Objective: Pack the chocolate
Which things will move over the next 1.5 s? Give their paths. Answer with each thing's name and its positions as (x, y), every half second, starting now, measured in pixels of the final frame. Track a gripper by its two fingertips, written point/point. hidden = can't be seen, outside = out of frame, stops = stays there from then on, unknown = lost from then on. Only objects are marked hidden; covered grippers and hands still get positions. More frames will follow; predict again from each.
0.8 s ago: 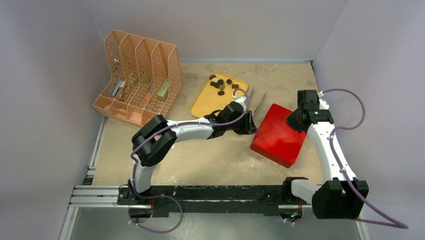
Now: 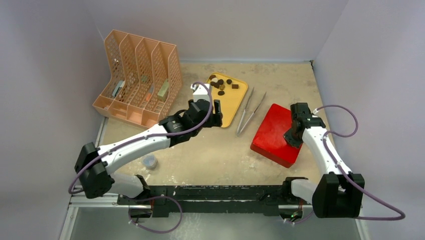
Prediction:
robot's left gripper: (206, 114)/(221, 115) (185, 112)/(201, 111) (177, 111)/(191, 108) (174, 111)/(188, 108)
robot's right gripper: (290, 143)/(290, 143) (270, 117)/(285, 126) (269, 109)/(285, 115) (267, 110)/(282, 115)

